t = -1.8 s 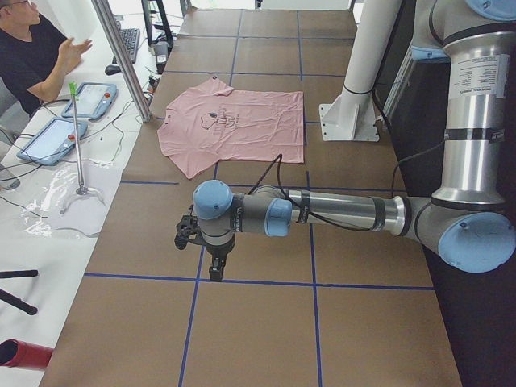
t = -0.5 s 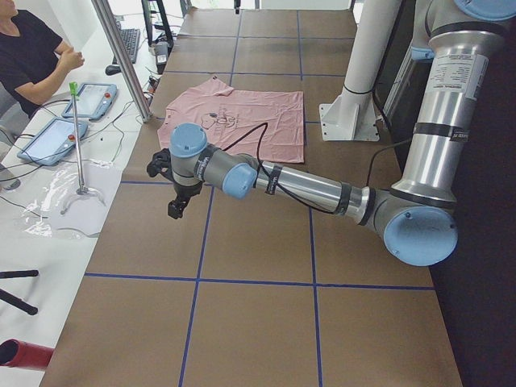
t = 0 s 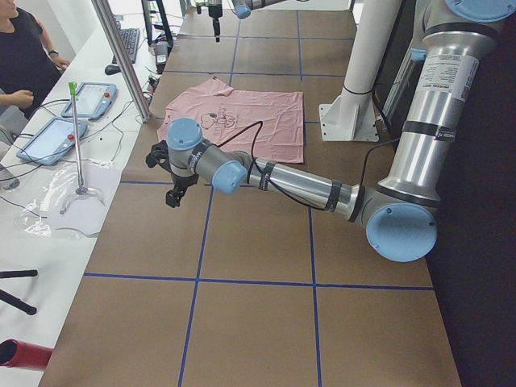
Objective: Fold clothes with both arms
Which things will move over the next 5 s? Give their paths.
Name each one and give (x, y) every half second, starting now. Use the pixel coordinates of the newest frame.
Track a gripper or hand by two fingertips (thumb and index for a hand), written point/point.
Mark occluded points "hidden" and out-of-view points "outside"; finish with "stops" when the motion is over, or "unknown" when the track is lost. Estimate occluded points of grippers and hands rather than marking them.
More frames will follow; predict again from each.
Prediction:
hand on the left: (31, 92)/(34, 97) (19, 104)/(23, 109) (10, 111)/(13, 116) (6, 108)/(10, 113) (12, 107)/(15, 112) (27, 109)/(32, 113) (29, 114)/(31, 120) (27, 121)/(26, 129) (24, 126)/(22, 134) stops
hand on the right: (64, 68)/(71, 65) outside (58, 69)/(63, 71) (56, 69)/(62, 70) (55, 73)/(62, 72) (55, 80)/(62, 79) (56, 79)/(63, 77) (57, 75)/(64, 75) stops
robot's left gripper: (178, 204)/(194, 184) (177, 199)/(191, 178) (178, 197)/(191, 176) (178, 197)/(191, 175) (178, 197)/(191, 176) (178, 197)/(191, 176) (178, 198)/(191, 176) (178, 198)/(191, 176) (178, 198)/(191, 176) (177, 196)/(191, 175) (183, 181)/(194, 161)
robot's right gripper: (218, 45)/(217, 40) (211, 71)/(212, 64) (213, 80)/(214, 72) (216, 83)/(216, 76) (215, 83)/(215, 78) (213, 81)/(213, 81) (211, 79)/(211, 79) (208, 84)/(208, 84) (202, 96)/(202, 96) (202, 102)/(202, 97) (206, 89)/(209, 81)

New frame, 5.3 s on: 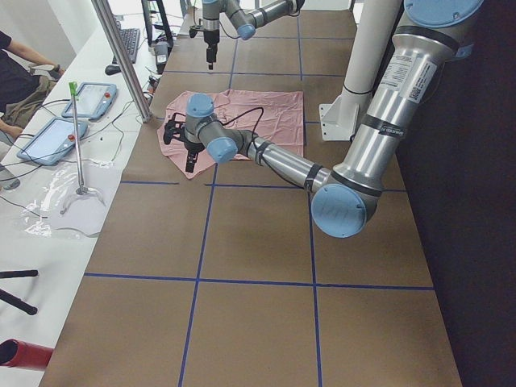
hand on the right: (58, 73)/(64, 73) (58, 73)/(64, 73) (45, 68)/(53, 66) (36, 67)/(44, 64) (33, 69)/(40, 65) (33, 68)/(40, 64) (34, 65)/(40, 62) (37, 66)/(44, 62) (40, 67)/(47, 63) (49, 66)/(55, 63) (60, 64)/(65, 64)
robot's left gripper: (190, 171)/(195, 152) (185, 179)/(188, 162) (187, 183)/(190, 167) (188, 183)/(190, 171) (189, 178)/(190, 173) (193, 161)/(193, 161) (192, 124)/(192, 124) (195, 119)/(195, 119) (201, 116)/(202, 103) (223, 123)/(224, 105) (244, 131)/(245, 113)
robot's right gripper: (212, 70)/(215, 63) (218, 52)/(218, 46) (219, 51)/(219, 44) (220, 51)/(220, 44) (220, 52)/(220, 45) (220, 52)/(220, 45) (220, 52)/(221, 45) (221, 53)/(221, 46) (223, 54)/(223, 47) (240, 61)/(242, 53) (275, 74)/(277, 68)

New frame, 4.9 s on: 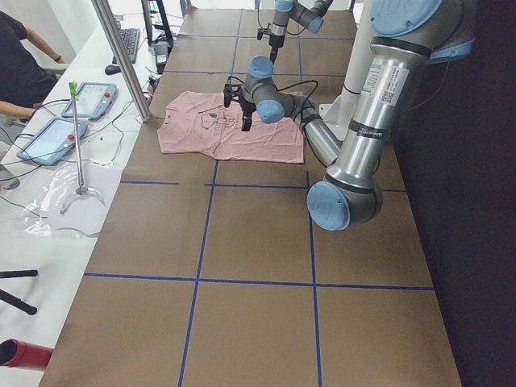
robot's left gripper: (243, 130)/(244, 112) (247, 134)/(247, 115) (247, 134)/(248, 116) (247, 134)/(248, 116) (247, 134)/(248, 115) (247, 133)/(248, 115) (247, 133)/(248, 115) (248, 133)/(248, 114) (248, 133)/(248, 114) (249, 134)/(249, 115) (274, 142)/(269, 125)
robot's right gripper: (270, 72)/(272, 65) (295, 87)/(296, 79) (300, 97)/(301, 88) (300, 98)/(301, 89) (300, 98)/(300, 89) (298, 97)/(299, 89) (298, 98)/(299, 90) (298, 99)/(299, 92) (298, 97)/(298, 95) (297, 94)/(297, 94) (297, 91)/(297, 91)

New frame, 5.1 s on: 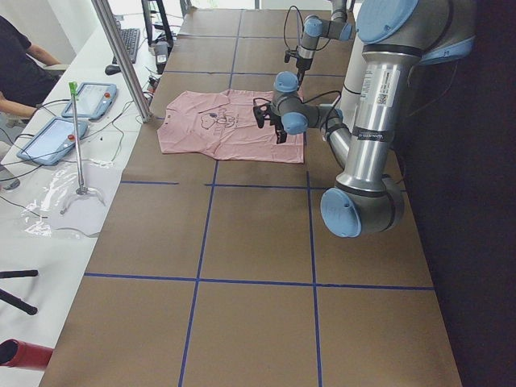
pink t-shirt: (233, 126) (233, 126) (233, 126) (233, 126) (233, 126) (233, 126) (234, 125) (241, 122) (252, 119) (248, 119) (237, 122)
robot's left gripper: (278, 143)/(272, 126) (300, 154)/(291, 140) (307, 163)/(297, 150) (307, 167)/(297, 154) (304, 167)/(296, 155) (302, 165)/(297, 158) (299, 157)/(299, 157) (304, 142)/(303, 141) (320, 125)/(320, 124) (314, 118)/(313, 117) (268, 129)/(268, 129)
robot's right gripper: (296, 91)/(296, 91) (296, 91)/(296, 91) (296, 91)/(296, 91) (296, 91)/(296, 90) (296, 90)/(296, 90) (295, 90)/(295, 90) (295, 89)/(295, 89) (301, 83)/(301, 83) (317, 74)/(317, 74) (302, 72)/(302, 72) (262, 69)/(262, 69)

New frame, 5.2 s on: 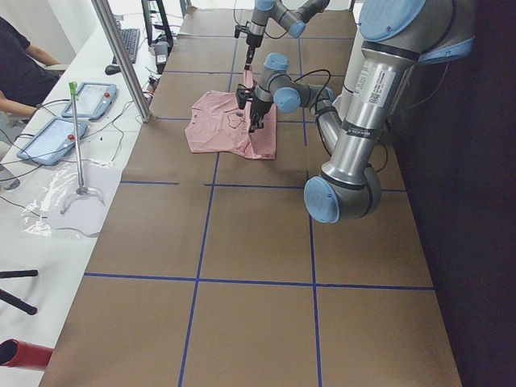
robot's left gripper: (252, 132)/(252, 132) (217, 140)/(217, 140) (200, 149)/(200, 149) (196, 149)/(196, 149) (196, 148)/(195, 145) (198, 145)/(197, 129) (201, 135)/(199, 118) (206, 129)/(203, 112) stops
robot's right gripper: (248, 70)/(248, 70) (225, 74)/(225, 73) (207, 81)/(207, 81) (203, 83)/(203, 83) (203, 84)/(204, 81) (215, 81)/(217, 74) (238, 80)/(241, 72) (248, 90)/(251, 81) (253, 94)/(256, 85) (254, 95)/(257, 87) (256, 94)/(256, 91)

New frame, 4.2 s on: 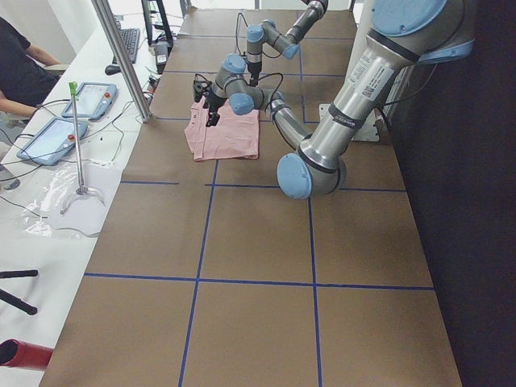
pink t-shirt: (225, 124) (226, 123) (227, 122) (237, 118) (254, 112) (270, 106) (270, 106) (270, 106) (269, 106) stops
robot's left gripper: (208, 126)/(205, 110) (208, 126)/(205, 110) (207, 126)/(205, 110) (208, 125)/(205, 108) (209, 124)/(206, 107) (216, 124)/(214, 107) (250, 133)/(244, 119) (276, 142)/(267, 130) (275, 144)/(267, 133) (271, 142)/(268, 138) (263, 137)/(263, 137)
robot's right gripper: (254, 95)/(256, 86) (255, 94)/(256, 90) (256, 92)/(256, 92) (270, 85)/(270, 85) (307, 85)/(307, 85) (320, 88)/(321, 84) (298, 79)/(301, 73) (281, 72)/(286, 67) stops

